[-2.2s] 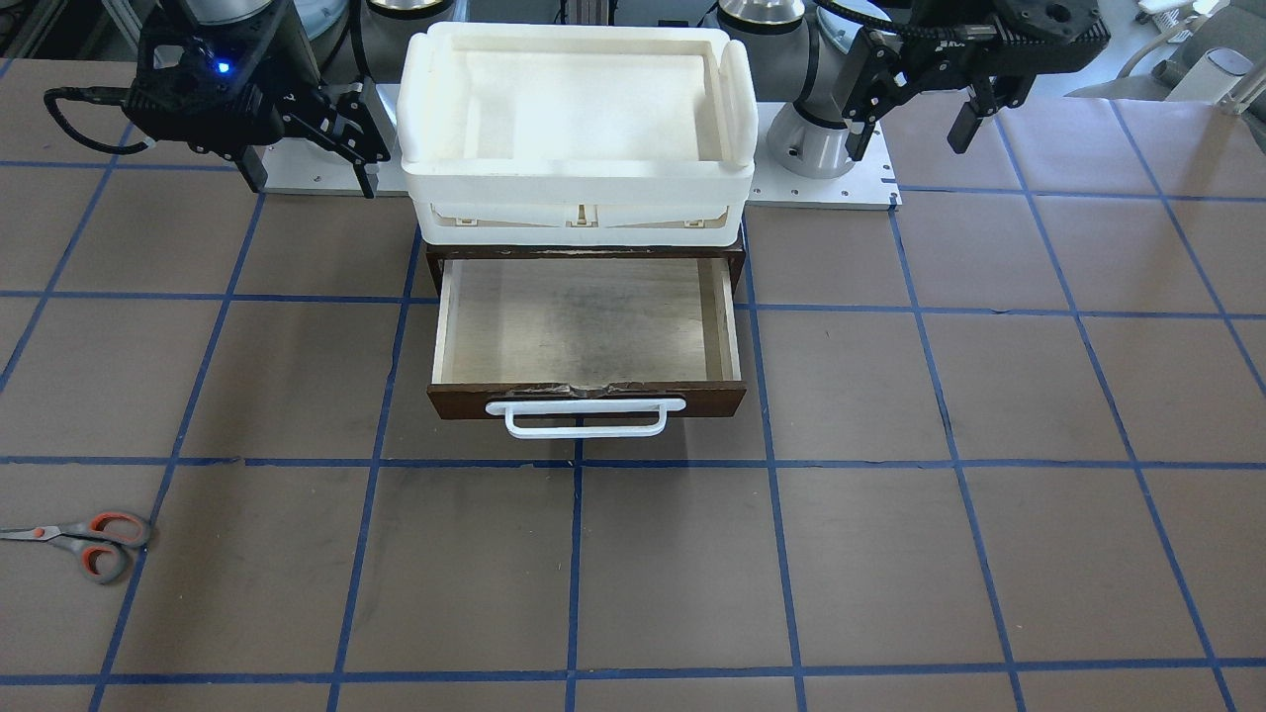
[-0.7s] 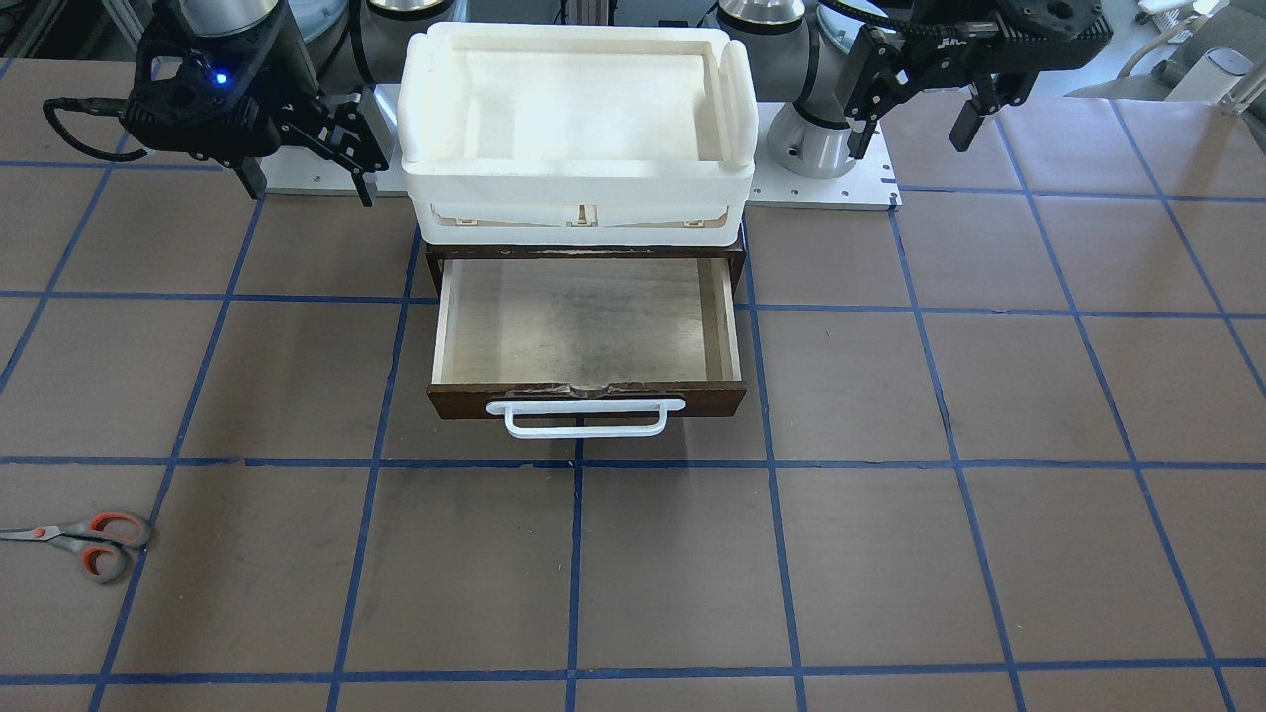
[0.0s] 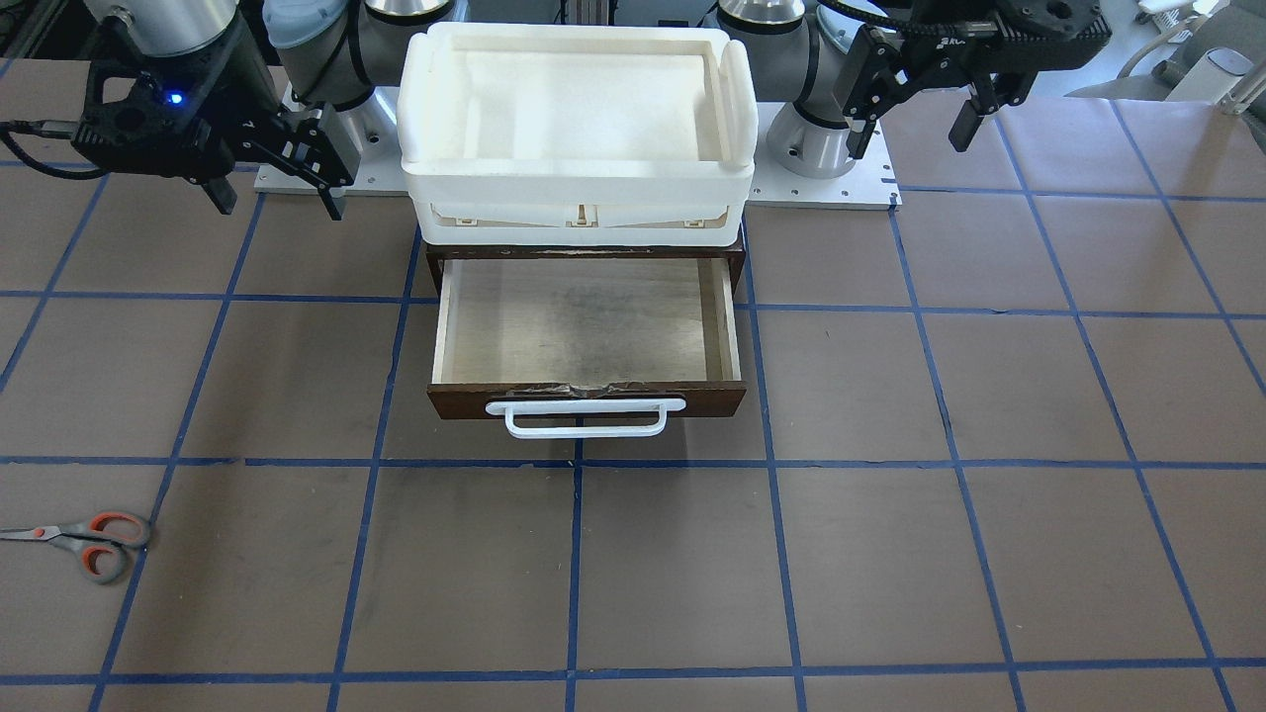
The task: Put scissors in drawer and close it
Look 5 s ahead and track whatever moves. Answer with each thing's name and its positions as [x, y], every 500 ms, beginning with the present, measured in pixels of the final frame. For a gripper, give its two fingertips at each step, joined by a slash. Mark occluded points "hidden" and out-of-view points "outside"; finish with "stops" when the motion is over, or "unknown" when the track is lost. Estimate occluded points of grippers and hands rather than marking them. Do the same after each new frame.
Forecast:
robot's left gripper: [957, 136]/[860, 146] [958, 136]/[860, 147] [940, 172]/[842, 179] [865, 266]/[768, 269] [742, 350]/[652, 366] [652, 411]/[568, 431] [663, 418]/[577, 434] [773, 309]/[675, 319] [880, 199]/[775, 200] [912, 193]/[808, 196] [925, 195]/[821, 200]
robot's right gripper: [328, 209]/[228, 207] [277, 252]/[177, 271] [199, 322]/[107, 370] [157, 377]/[86, 444] [110, 411]/[59, 484] [99, 438]/[64, 512] [102, 457]/[79, 530] [117, 460]/[99, 531] [119, 468]/[104, 525] [107, 486]/[103, 513] [83, 486]/[78, 512]

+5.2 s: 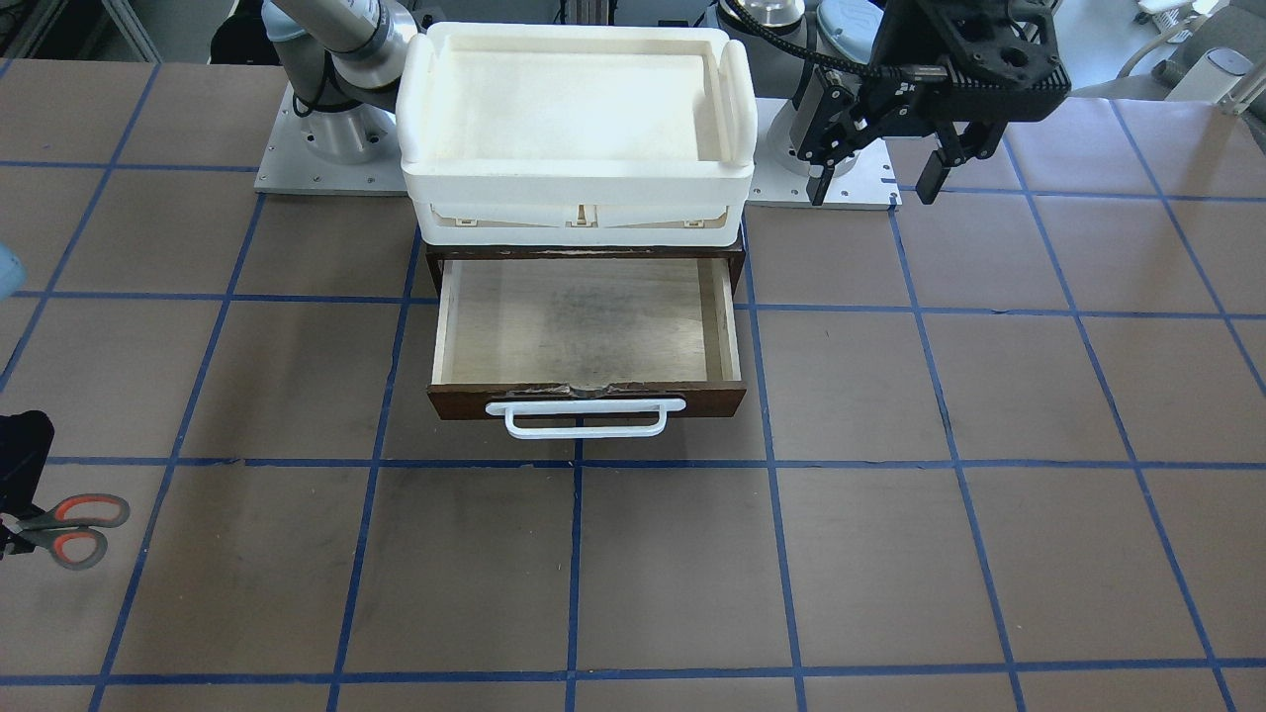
orange and grey scissors: [47, 528] [171, 478] [295, 427] [392, 391] [467, 366] [542, 342] [577, 342] [576, 354] stops
robot's left gripper: [919, 194]/[817, 199] [877, 210]/[773, 214] [858, 226]/[752, 227] [919, 213]/[812, 213] [927, 204]/[820, 204] [921, 202]/[816, 201] [916, 196]/[813, 195] [918, 188]/[814, 187] [879, 243]/[782, 241] [781, 357]/[691, 364] [700, 430]/[616, 447]
robot's right gripper: [79, 482]/[73, 509] [166, 439]/[159, 469] [342, 369]/[336, 398] [476, 318]/[473, 345] [544, 289]/[544, 315] [580, 281]/[581, 306] [582, 283]/[584, 313] [577, 253]/[570, 320] [495, 273]/[425, 333] [419, 270]/[320, 301] [370, 257]/[267, 276]

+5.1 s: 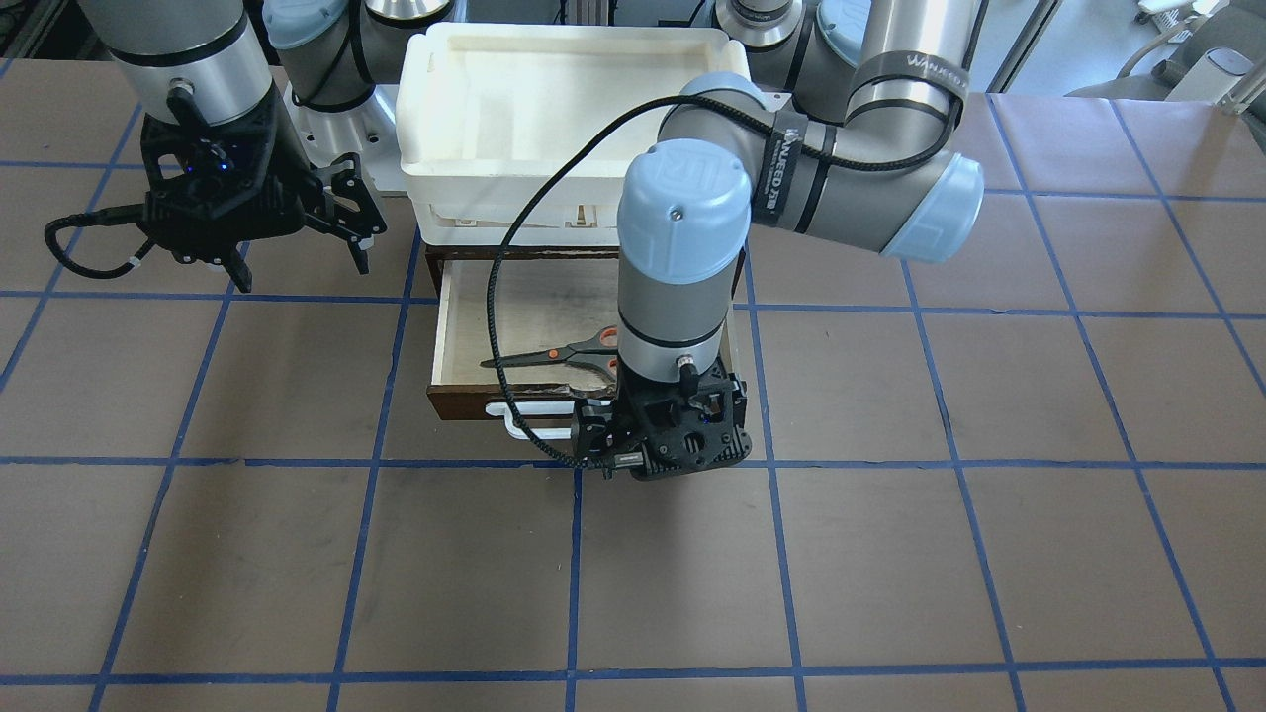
orange and grey scissors: [578, 354] [578, 354] [578, 354] [578, 351] [578, 341] [578, 330] [578, 322] hidden hidden hidden hidden
wooden drawer with white handle: [586, 344] [586, 344] [586, 344] [586, 342] [586, 333] [586, 323] [586, 313] [586, 300] [586, 287] [586, 279] [586, 277]
robot's left gripper: [693, 436]/[609, 454] [648, 468]/[570, 490] [633, 473]/[558, 491] [614, 459]/[539, 465] [616, 431]/[542, 435] [618, 415]/[543, 419] [621, 380]/[547, 383] [635, 342]/[564, 345] [634, 323]/[563, 326] stops
robot's right gripper: [367, 256]/[265, 273] [351, 231]/[248, 244] [345, 200]/[243, 208] [328, 201]/[230, 183] [335, 215]/[237, 195] stops

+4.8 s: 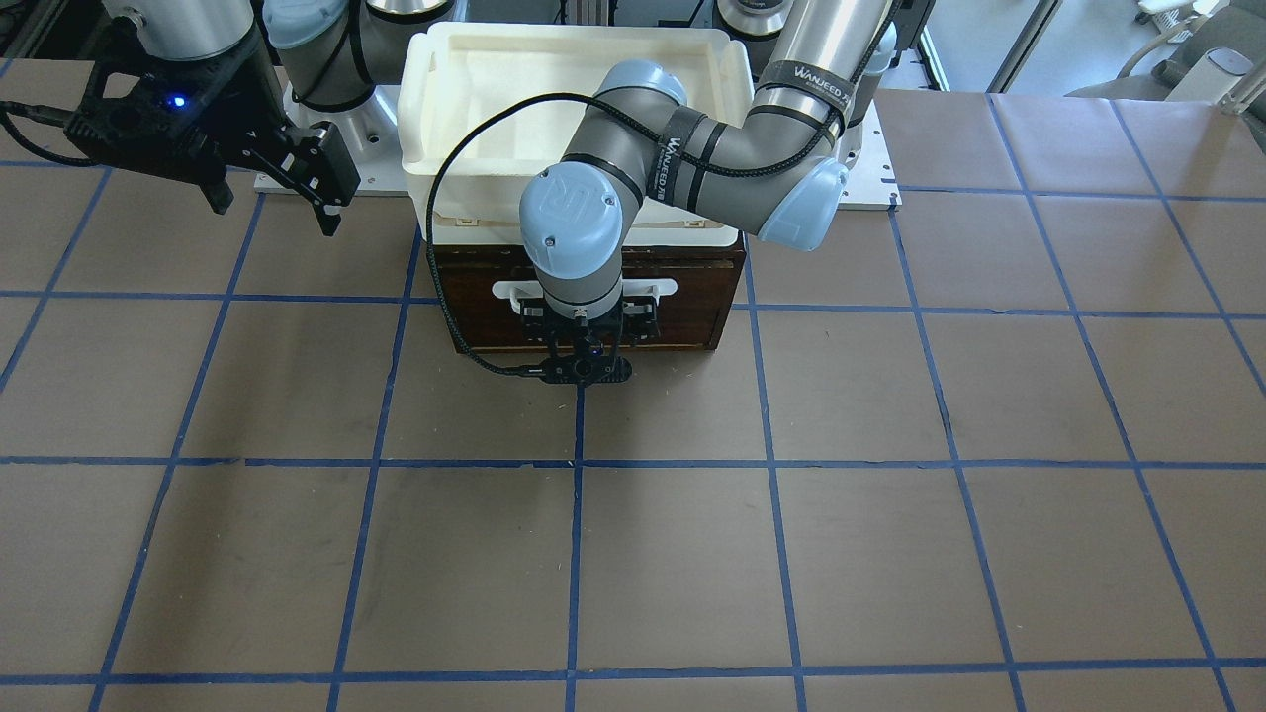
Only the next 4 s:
robot's left gripper: [637, 309]/[567, 312] [643, 333]/[569, 336] [699, 312]/[615, 316] [734, 242]/[638, 244] [771, 217]/[669, 218] [892, 198]/[790, 207] [915, 186]/[815, 197] stops

